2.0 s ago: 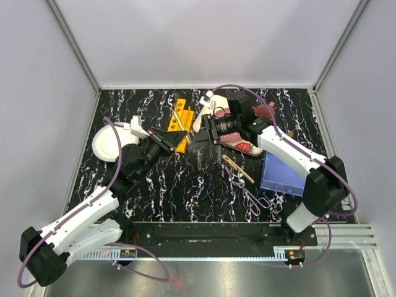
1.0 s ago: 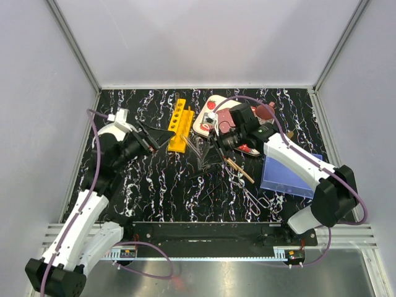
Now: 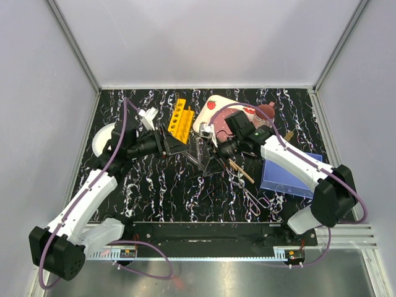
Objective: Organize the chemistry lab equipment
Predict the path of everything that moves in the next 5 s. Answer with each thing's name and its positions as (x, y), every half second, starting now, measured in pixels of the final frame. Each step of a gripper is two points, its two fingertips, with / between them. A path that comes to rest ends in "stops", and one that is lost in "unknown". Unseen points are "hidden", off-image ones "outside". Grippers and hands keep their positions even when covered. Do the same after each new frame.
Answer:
slim glass test tube: (194, 160) (194, 161) (190, 156) (172, 127) (163, 112) (163, 108) (165, 107) (170, 108) (172, 109) stops
robot's left gripper: (185, 150)/(190, 148) (187, 152)/(190, 151) (187, 152)/(188, 151) (165, 119)/(167, 118) (159, 102)/(161, 101) (160, 101)/(163, 100) (163, 102)/(166, 101) (170, 105)/(173, 105) (173, 109)/(175, 109) stops
robot's right gripper: (204, 173)/(204, 172) (204, 174)/(204, 172) (205, 180)/(205, 166) (235, 162)/(242, 147) (244, 162)/(252, 148) stops

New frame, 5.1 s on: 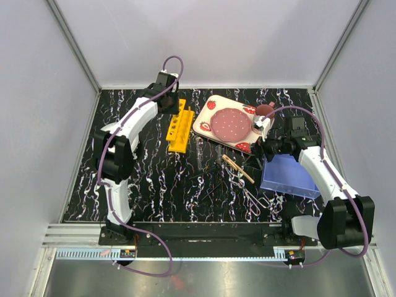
long glass test tube: (199, 154) (199, 154) (199, 154) (200, 154) (200, 155) (205, 153) (204, 152) (204, 151) (204, 156) (206, 160) (206, 161)
robot's left gripper: (172, 112)/(176, 112) (160, 108)/(176, 109) (121, 133)/(141, 128) (125, 155)/(144, 150) (132, 162)/(149, 155) (143, 169)/(156, 160) (155, 165)/(163, 155) (162, 161)/(167, 150) (179, 151)/(186, 142) (189, 148)/(195, 143) (189, 148)/(192, 146)
robot's right gripper: (245, 163)/(253, 149) (244, 163)/(252, 150) (225, 149)/(232, 137) (197, 152)/(210, 148) (197, 150)/(206, 148) (202, 150)/(205, 149) (198, 147)/(201, 146) (198, 146)/(200, 144) (198, 153)/(199, 151) (199, 156)/(200, 154) (200, 159)/(201, 157)

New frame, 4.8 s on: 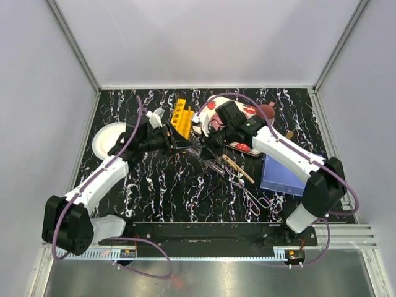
long glass test tube: (206, 161) (206, 161) (206, 162) (206, 163) (201, 157) (183, 125) (176, 98) (174, 85) (177, 80) (186, 90) (198, 109)
robot's left gripper: (189, 148)/(193, 145) (189, 148)/(192, 145) (190, 148)/(193, 146) (190, 151)/(193, 149) (190, 151)/(192, 150) (168, 113)/(171, 112) (164, 80)/(166, 80) (164, 74)/(167, 73) (168, 68)/(171, 68) (176, 76)/(179, 75) (185, 91)/(187, 91)
robot's right gripper: (200, 159)/(201, 156) (200, 160)/(201, 158) (200, 161)/(201, 158) (201, 161)/(202, 159) (200, 169)/(204, 154) (230, 137)/(240, 120) (239, 157)/(249, 142) (237, 158)/(246, 144) (237, 158)/(245, 145) (237, 159)/(244, 144) (230, 124)/(234, 104)

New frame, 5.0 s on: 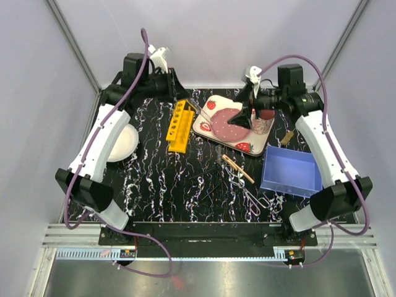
long glass test tube: (199, 110) (206, 125) (207, 127) (206, 132) (205, 133) (202, 133) (195, 130) (182, 106) (179, 90) stops
robot's left gripper: (187, 95)/(189, 95) (194, 113)/(196, 113) (195, 114)/(197, 113) (192, 118)/(195, 117) (188, 116)/(192, 113) (190, 115)/(193, 114) (187, 116)/(189, 115) (169, 86)/(172, 86) (171, 68)/(174, 67) (171, 68)/(174, 68) (173, 71)/(176, 71)
robot's right gripper: (228, 121)/(232, 101) (206, 138)/(208, 122) (206, 134)/(208, 128) (203, 140)/(204, 137) (199, 138)/(200, 136) (198, 139)/(199, 137) (198, 143)/(203, 131) (232, 135)/(240, 121) (233, 145)/(240, 133) stops

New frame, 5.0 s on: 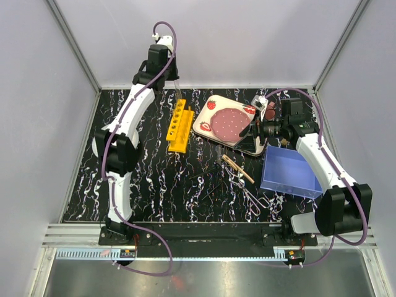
long glass test tube: (178, 88) (179, 91) (178, 93) (178, 93) (178, 95) (176, 99) stops
robot's left gripper: (173, 71)/(176, 71) (176, 72)/(179, 72) (176, 75)/(179, 76) (176, 75)/(178, 75) (176, 77)/(179, 78) (176, 90)/(179, 90) (176, 91)/(179, 91) (175, 92)/(178, 92) (175, 93)/(177, 93) (170, 92)/(179, 93) (162, 86)/(179, 87)

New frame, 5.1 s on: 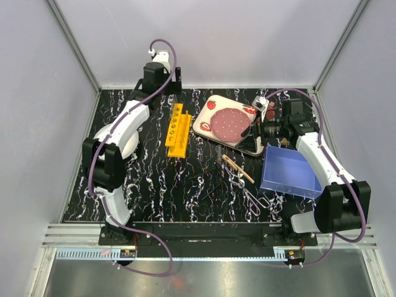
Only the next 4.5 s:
short glass test tube: (219, 154) (219, 154) (219, 154) (219, 154) (217, 154) (210, 154) (203, 153) (199, 163) stops
robot's left gripper: (159, 83)/(179, 84) (107, 104)/(128, 97) (126, 147)/(143, 141) (128, 157)/(145, 152) (128, 157)/(145, 152) (136, 157)/(151, 152) (165, 155)/(171, 147) (184, 153)/(188, 144) (190, 155)/(193, 149) (192, 156)/(194, 152)
robot's right gripper: (235, 146)/(241, 135) (234, 146)/(242, 137) (218, 153)/(229, 145) (219, 154)/(226, 151) (216, 155)/(220, 152) (206, 152)/(208, 151) (198, 151)/(199, 149) (194, 162)/(195, 160) stops

